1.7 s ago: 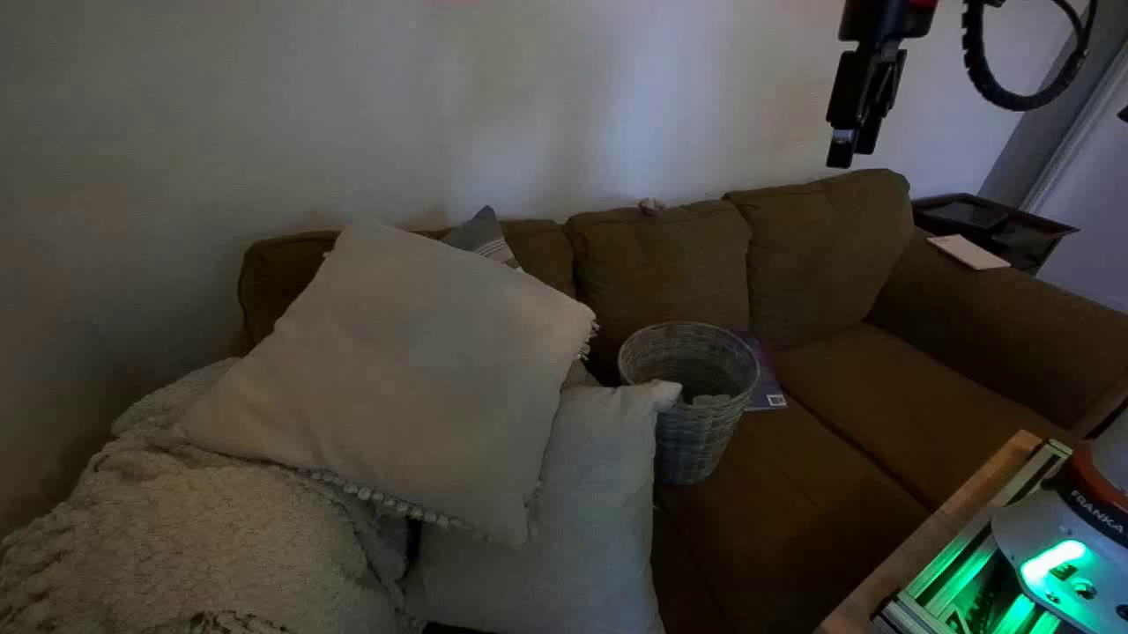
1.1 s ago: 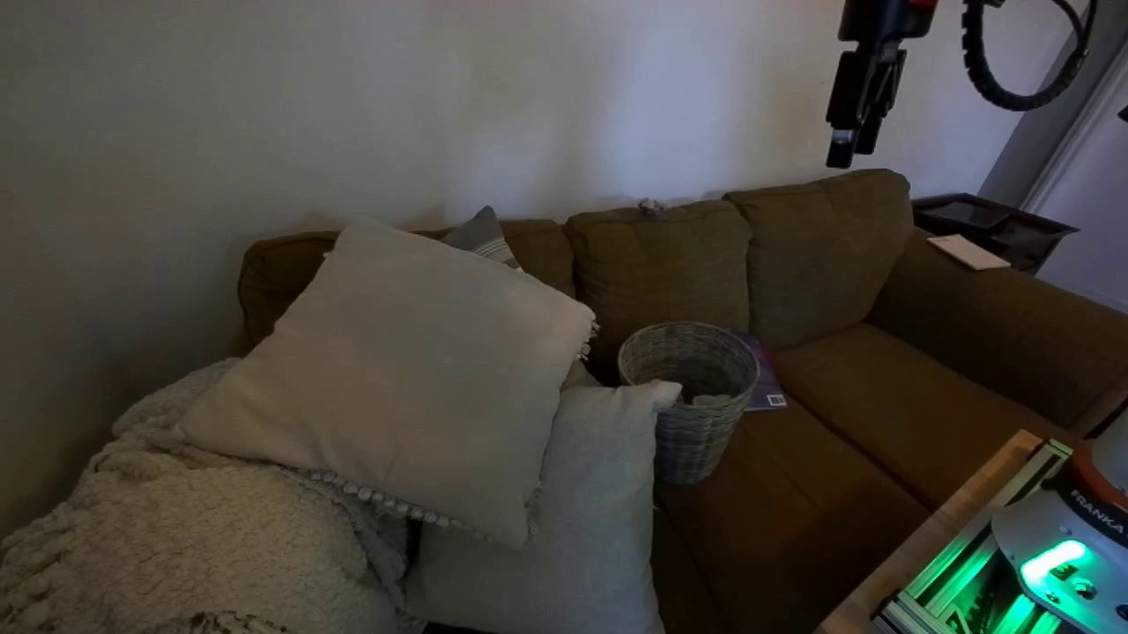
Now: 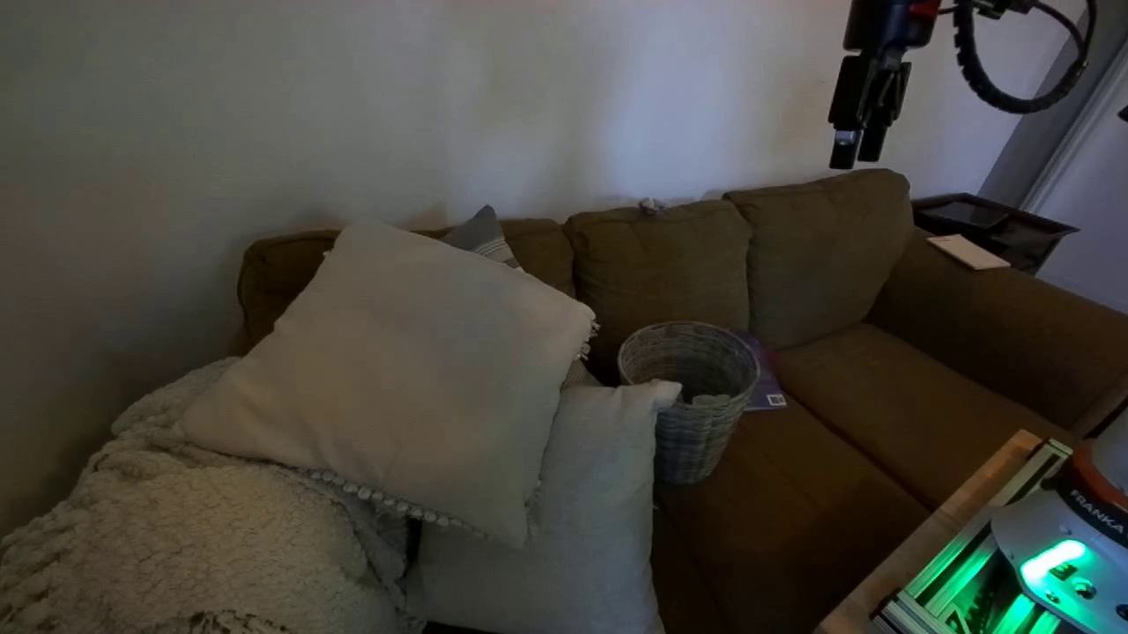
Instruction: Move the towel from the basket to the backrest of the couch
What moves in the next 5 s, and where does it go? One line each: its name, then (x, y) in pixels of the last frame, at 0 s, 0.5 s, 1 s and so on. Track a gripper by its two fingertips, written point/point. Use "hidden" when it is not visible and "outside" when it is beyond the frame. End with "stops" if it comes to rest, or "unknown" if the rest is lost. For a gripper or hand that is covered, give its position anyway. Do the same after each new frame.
gripper: (867, 162)/(843, 170) (888, 200)/(865, 197) (833, 229)/(817, 237) (808, 225)/(794, 235) (750, 295)/(730, 311) (739, 352)/(713, 367) (726, 363)/(699, 376) (681, 369)/(657, 386) (673, 389)/(649, 406) (681, 394)/(656, 408) (678, 400)/(654, 413)

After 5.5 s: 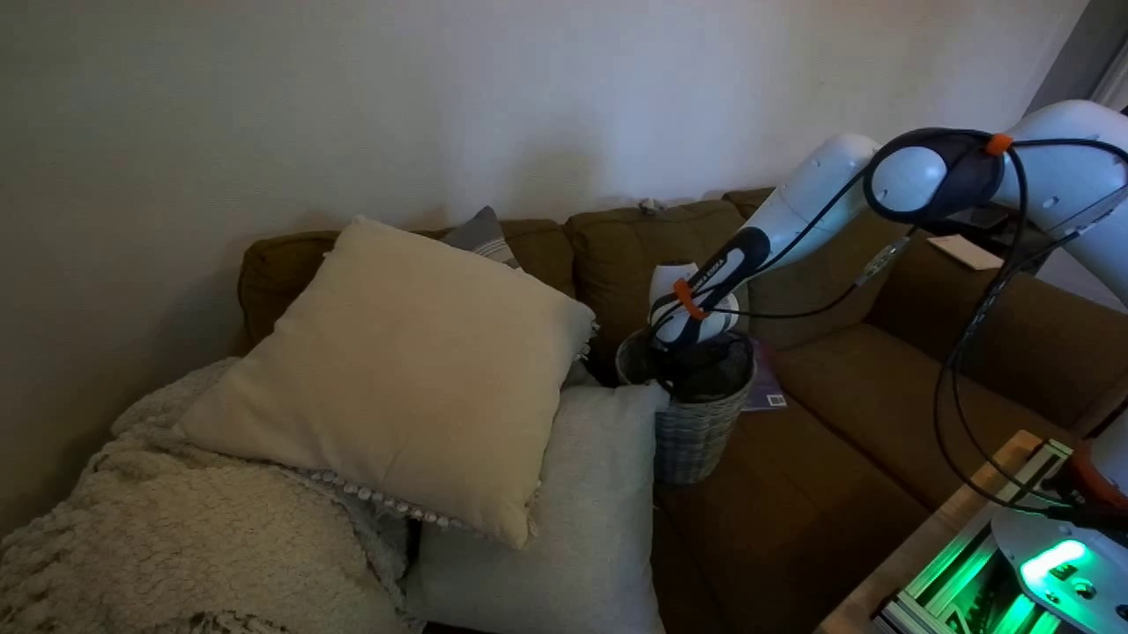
white towel: hidden hidden (679, 399) (663, 360) (658, 326) (695, 250) (735, 194) (733, 172) (709, 154) (730, 142) (722, 132)
gripper: (665, 411)/(653, 418) (659, 415)/(657, 416) (647, 384)/(645, 385) (653, 313)/(651, 314) (659, 293)/(656, 293) (711, 191)/(708, 191) (766, 124)/(763, 124) (796, 101)/(792, 100) (746, 89)/(743, 88) (749, 82)/(746, 81) (751, 74)/(748, 73)

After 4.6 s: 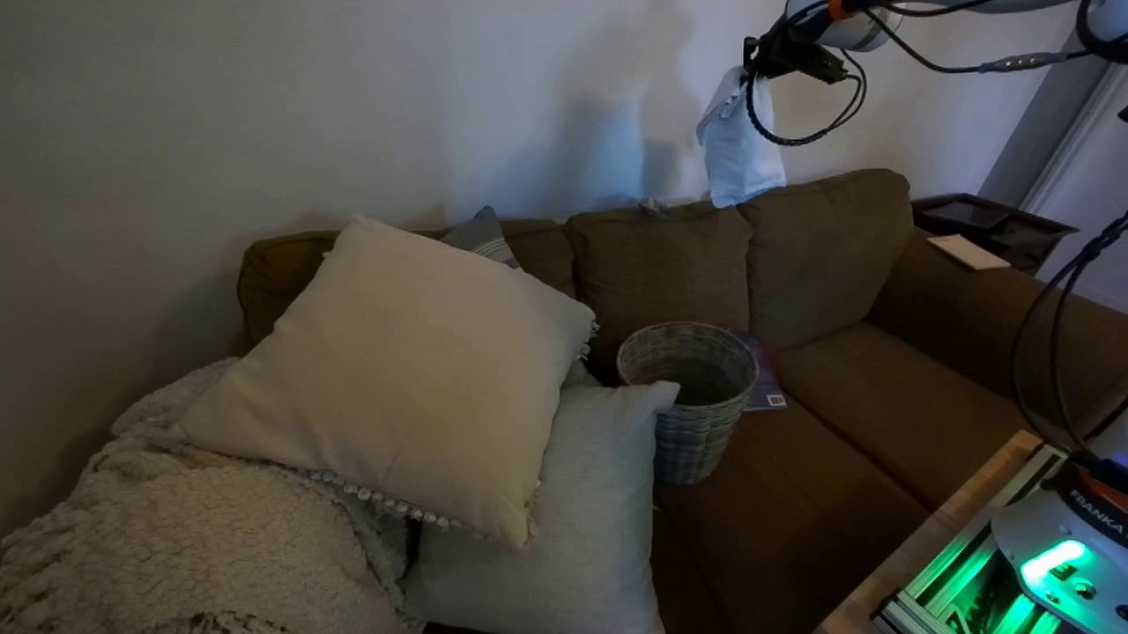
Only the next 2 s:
white towel: (740, 141) (720, 133) (726, 166) (721, 181) (716, 197)
gripper: (746, 83)/(743, 82) (758, 75)/(756, 74) (748, 110)/(746, 108) (737, 153)/(731, 148) (743, 171)/(720, 160)

